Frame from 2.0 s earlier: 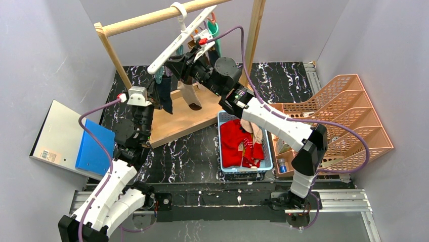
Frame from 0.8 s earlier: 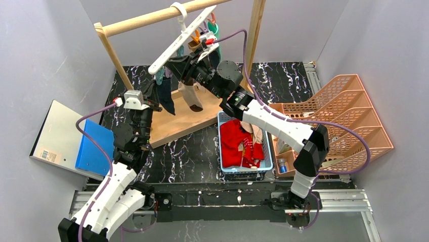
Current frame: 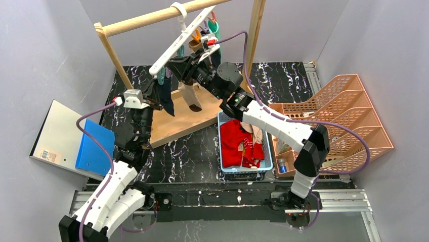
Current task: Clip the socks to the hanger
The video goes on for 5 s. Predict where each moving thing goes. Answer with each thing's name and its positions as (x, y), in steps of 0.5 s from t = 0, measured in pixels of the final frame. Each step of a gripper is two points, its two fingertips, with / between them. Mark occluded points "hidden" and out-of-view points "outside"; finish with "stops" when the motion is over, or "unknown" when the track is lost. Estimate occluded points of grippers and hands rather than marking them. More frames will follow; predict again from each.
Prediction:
white clip hanger: (182, 39) (182, 39) (182, 39) (182, 39) (178, 39) (173, 38) (171, 37) (171, 35) stops
navy sock: (166, 93) (165, 93) (163, 93) (165, 92) (167, 90) (161, 85) (157, 78) (150, 72) (148, 69) stops
robot's left gripper: (151, 79)/(153, 79) (152, 78)/(153, 78) (152, 76)/(153, 77) (155, 76)/(156, 76) (154, 76)/(156, 77) (149, 78)/(163, 81) (137, 90)/(163, 95) (147, 114)/(169, 115) (154, 121)/(175, 122) (156, 122)/(176, 123) (145, 124)/(167, 123)
robot's right gripper: (166, 63)/(169, 60) (166, 62)/(170, 60) (166, 62)/(169, 61) (165, 62)/(169, 61) (161, 69)/(172, 66) (166, 77)/(181, 71) (212, 86)/(232, 80) (255, 107)/(273, 110) (246, 124)/(259, 125) (247, 130)/(259, 130) (252, 130)/(253, 130)

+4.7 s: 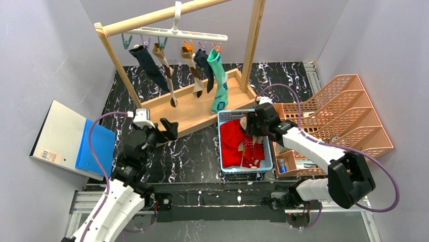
beige patterned sock: (252, 131) (246, 122) (240, 114) (240, 119) (241, 124) (236, 124) (232, 124) (234, 120) (236, 116) hidden hidden
robot's left gripper: (155, 122)/(176, 123) (145, 125)/(167, 123) (145, 125)/(167, 123) (147, 125)/(169, 123) (149, 124)/(170, 123) stops
robot's right gripper: (247, 130)/(258, 130) (252, 129)/(252, 129) (244, 105)/(244, 105) (249, 119)/(249, 119) (244, 116)/(248, 118) (230, 125)/(240, 124) (231, 146)/(244, 142) (239, 146)/(239, 146) (239, 122)/(239, 122) (248, 129)/(262, 131) (232, 142)/(249, 140)

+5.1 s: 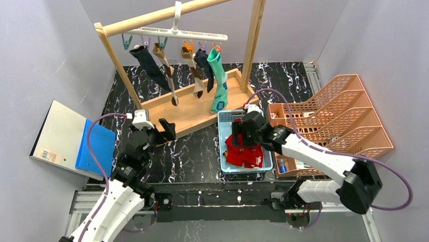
beige patterned sock: hidden hidden (243, 127) (236, 125) (243, 132) (238, 139) (237, 140) stops
red sock: (236, 147) (235, 143) (234, 139) (234, 127) (238, 134) (235, 141) stops
red and white patterned sock: (252, 152) (250, 148) (247, 145) (247, 133) (251, 148) (255, 151) (255, 152) (253, 152) stops
yellow sock: hidden hidden (241, 139) hidden hidden (243, 151) hidden hidden hidden hidden hidden
robot's right gripper: (232, 141)/(249, 139) (238, 153)/(255, 152) (244, 148)/(244, 148) (239, 133)/(239, 133) (245, 144)/(249, 148) (242, 122)/(256, 124) (235, 150)/(247, 148) (227, 151)/(233, 149) (235, 151)/(242, 150) (237, 146)/(241, 146) (235, 156)/(245, 153)

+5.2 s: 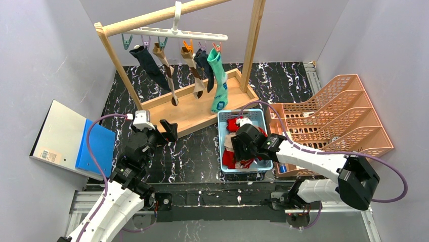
yellow sock: hidden hidden hidden (235, 152) (244, 154) (245, 151) (226, 135) (213, 125) (212, 125) (210, 126) (208, 127)
robot's left gripper: (154, 124)/(175, 124) (154, 124)/(175, 124) (154, 124)/(175, 124) (154, 124)/(175, 125) (152, 115)/(175, 116) (163, 114)/(184, 118) (178, 109)/(195, 124) (186, 105)/(197, 122) (193, 105)/(202, 123) stops
robot's right gripper: (235, 156)/(245, 153) (230, 153)/(241, 149) (228, 153)/(239, 149) (233, 148)/(233, 148) (243, 133)/(243, 133) (248, 135)/(248, 135) (228, 114)/(228, 114) (217, 115)/(217, 115) (217, 115)/(217, 115) (213, 118)/(213, 118) (211, 118)/(211, 118)

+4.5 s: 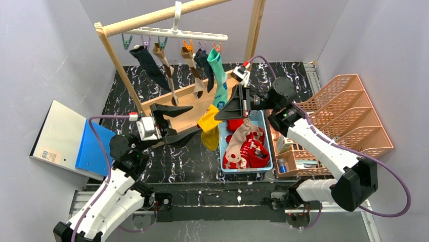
yellow sock: (209, 126) (208, 127) (207, 128) (201, 128) (194, 127) (187, 126) (178, 126) (169, 128) (179, 130) (188, 128) (188, 125)
robot's left gripper: (192, 105)/(201, 125) (195, 107)/(202, 125) (194, 111)/(201, 127) (197, 114)/(198, 116) (178, 107)/(179, 108) (176, 108)/(177, 108) (175, 113)/(176, 113) (174, 114)/(175, 113) (159, 112)/(174, 112) (163, 111)/(177, 125) (172, 108)/(184, 123)
robot's right gripper: (214, 117)/(214, 117) (211, 118)/(211, 118) (211, 118)/(211, 118) (210, 120)/(209, 121) (208, 103)/(216, 97) (185, 129)/(194, 112) (175, 115)/(184, 102) (178, 112)/(182, 107) (178, 102)/(178, 102) (181, 109)/(181, 109) (183, 111)/(183, 111)

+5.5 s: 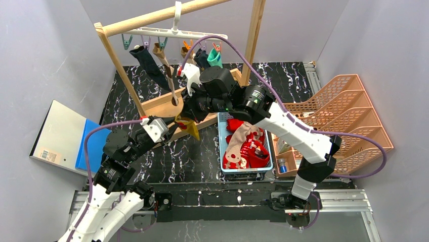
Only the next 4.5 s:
yellow sock: (188, 126) (178, 127) (163, 125) (148, 123) (141, 121) (146, 120) (153, 117) (142, 118) (139, 120) (139, 120)
robot's left gripper: (179, 115)/(181, 118) (175, 117)/(176, 118) (152, 118)/(153, 118) (130, 115)/(131, 115) (132, 113)/(133, 113) (137, 111)/(139, 111) (141, 108)/(143, 108) (129, 111)/(131, 111) (127, 113)/(129, 112) (127, 113)/(128, 113)
robot's right gripper: (181, 114)/(181, 114) (179, 115)/(185, 109) (178, 104)/(190, 95) (163, 109)/(174, 101) (184, 121)/(195, 113) (190, 110)/(205, 94) (210, 35)/(235, 17) (142, 66)/(157, 56) (126, 48)/(141, 41) (138, 44)/(152, 41)

